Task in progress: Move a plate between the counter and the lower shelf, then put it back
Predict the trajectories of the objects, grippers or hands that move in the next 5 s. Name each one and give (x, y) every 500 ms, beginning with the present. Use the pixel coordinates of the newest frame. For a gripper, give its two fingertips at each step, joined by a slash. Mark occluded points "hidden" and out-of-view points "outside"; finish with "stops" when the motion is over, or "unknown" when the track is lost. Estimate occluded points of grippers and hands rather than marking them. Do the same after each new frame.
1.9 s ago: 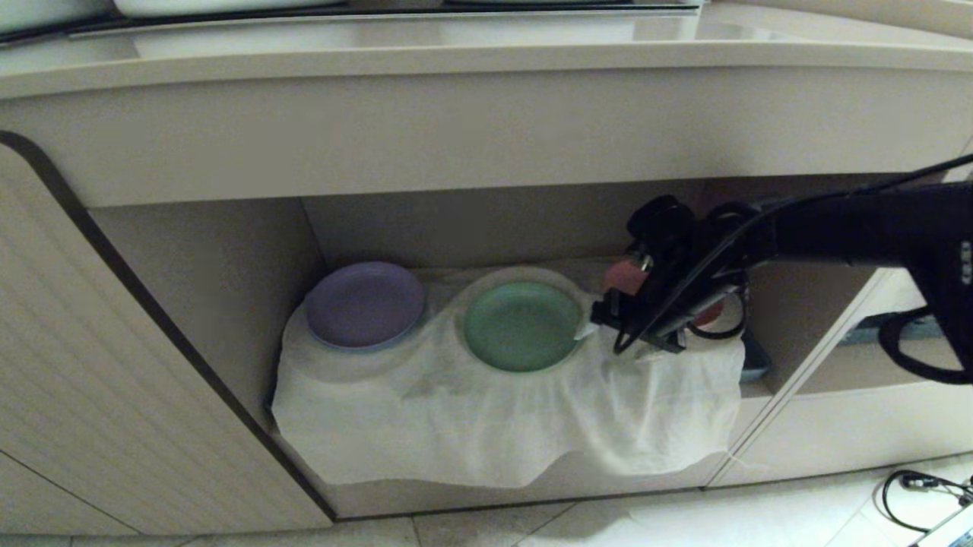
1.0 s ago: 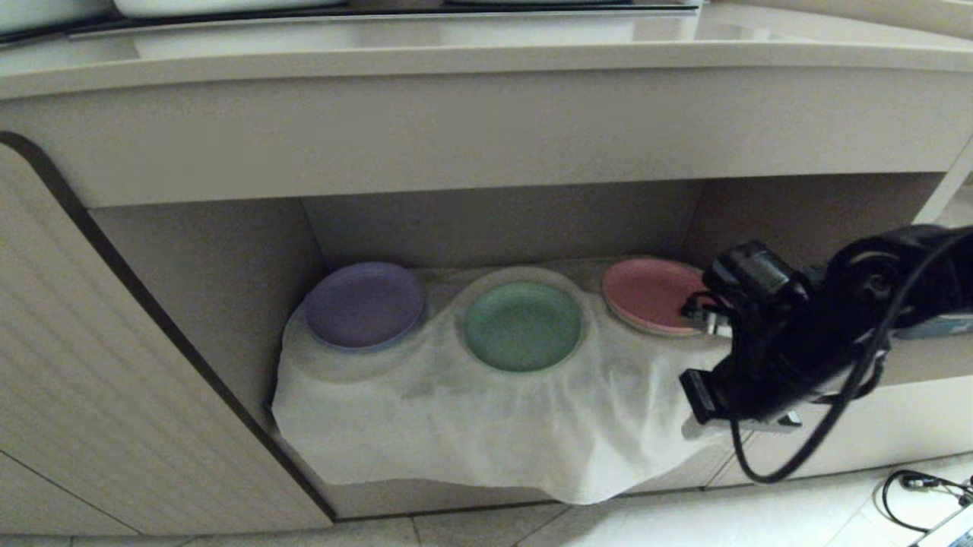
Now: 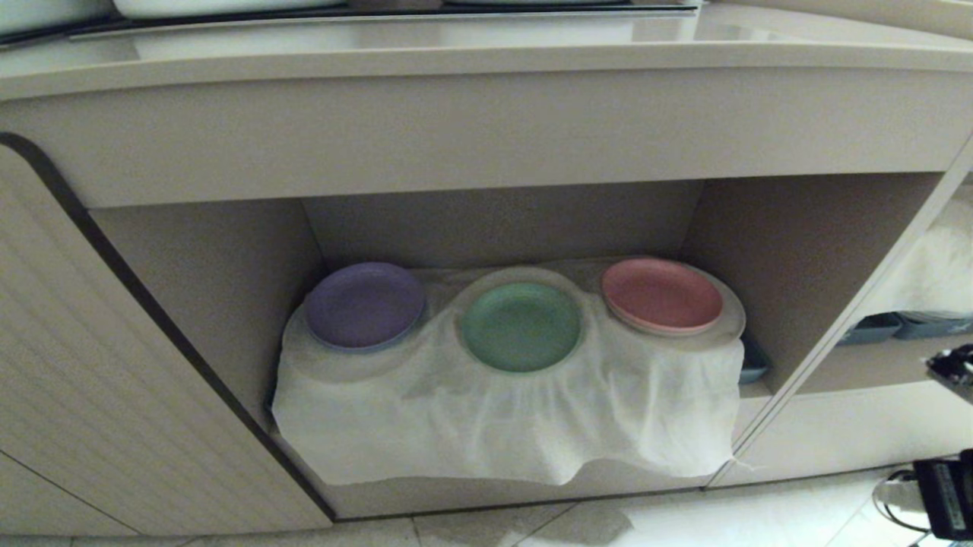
robot's right gripper: (882, 497)/(885, 497) (952, 471)/(956, 472) outside outside outside outside outside outside outside outside outside

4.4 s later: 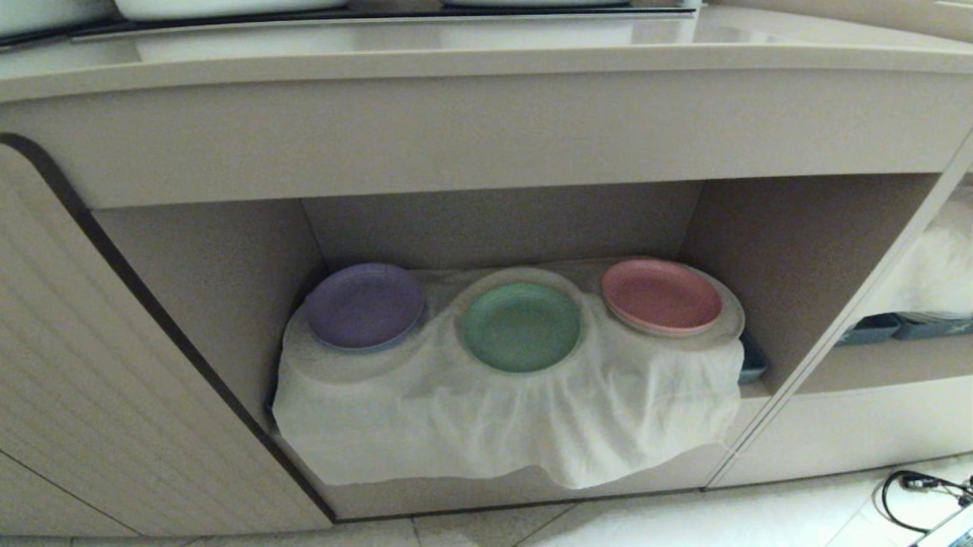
robot's right gripper: outside outside outside outside (966, 475)/(969, 474) (842, 465)/(844, 464) (733, 404)/(735, 403) (648, 377)/(650, 377) (617, 369)/(619, 369) (598, 355)/(600, 355) (587, 348)/(589, 348)

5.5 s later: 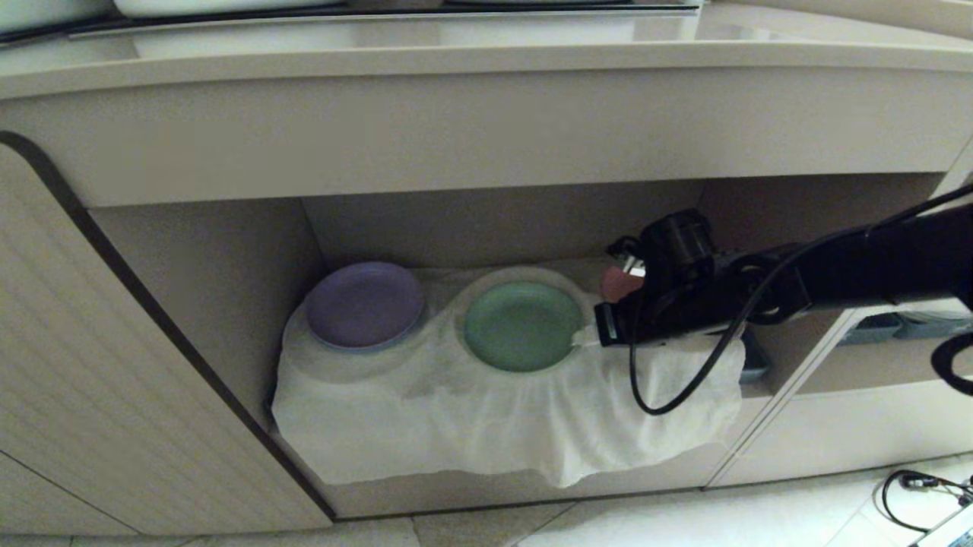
green plate: (521, 325) (521, 325) (521, 325) (521, 325) (521, 325) (521, 325) (521, 325) (521, 325) (521, 325) (521, 325) (513, 344)
robot's right gripper: (574, 341)/(590, 341) (562, 339)/(598, 339) (552, 332)/(596, 332) (548, 335)/(595, 335) (542, 333)/(591, 332) (538, 332)/(587, 330) (532, 335)/(581, 333) (532, 338)/(583, 334) (535, 338)/(586, 334) (545, 339)/(580, 336) (560, 338)/(564, 338)

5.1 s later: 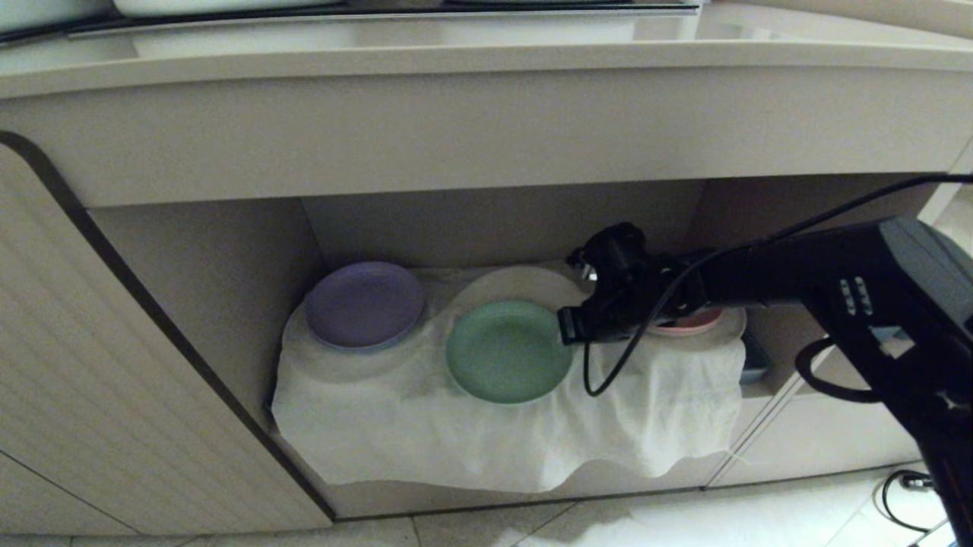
green plate: (509, 351) (514, 351) (519, 355) (525, 359) (529, 367) (537, 371) (546, 373) (554, 375) (573, 385) (593, 396) (617, 427)
robot's right gripper: (560, 338)/(564, 338) (565, 339)/(569, 338) (570, 341)/(574, 341) (579, 344)/(582, 344) (586, 353)/(589, 353) (588, 355)/(591, 355) (601, 361)/(604, 361) (616, 366)/(619, 367) (629, 376)/(632, 377) (658, 389)/(662, 390) (689, 415)/(693, 416)

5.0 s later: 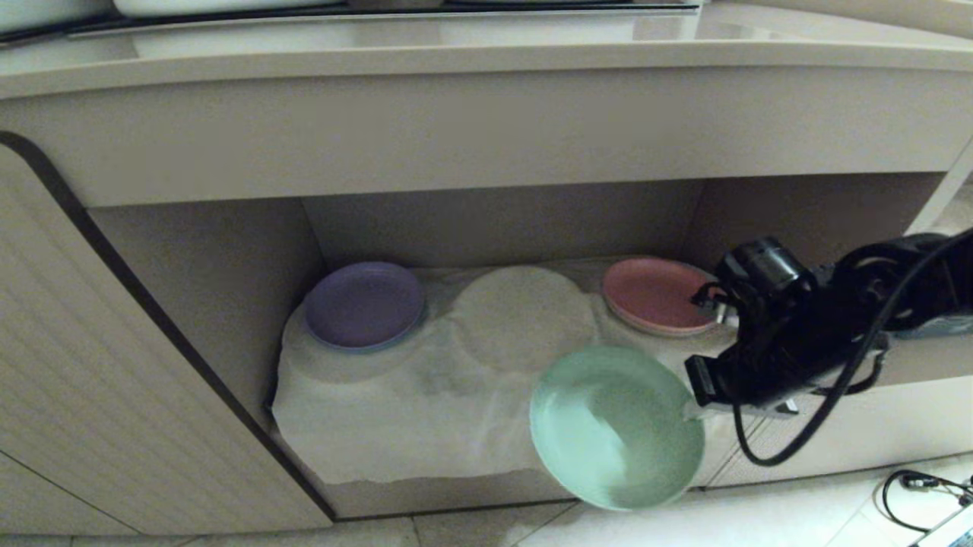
green plate: (617, 427) (663, 465) (726, 508) (751, 530) (758, 539) stops
robot's right gripper: (689, 415)/(693, 416) (742, 458)/(746, 458) (818, 512)/(823, 513) outside outside outside outside outside outside outside outside

